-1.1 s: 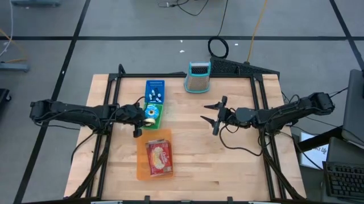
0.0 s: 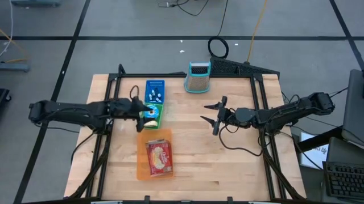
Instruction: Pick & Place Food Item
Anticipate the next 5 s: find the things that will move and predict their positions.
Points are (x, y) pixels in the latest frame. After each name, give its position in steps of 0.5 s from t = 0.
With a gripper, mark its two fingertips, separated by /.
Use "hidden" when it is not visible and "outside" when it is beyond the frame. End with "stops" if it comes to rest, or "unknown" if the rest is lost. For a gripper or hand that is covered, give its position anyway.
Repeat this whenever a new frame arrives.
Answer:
robot's left gripper: (153, 110)/(155, 119) (136, 98)/(138, 108) (136, 102)/(138, 111) (141, 105)/(142, 114) (141, 105)/(143, 114) (142, 107)/(144, 115) (143, 111)/(144, 120) stops
robot's right gripper: (201, 116)/(204, 107) (216, 116)/(218, 107) (230, 113)/(232, 105) (233, 113)/(235, 104) (233, 115)/(235, 107) (230, 117)/(232, 109) (230, 129)/(229, 121) stops

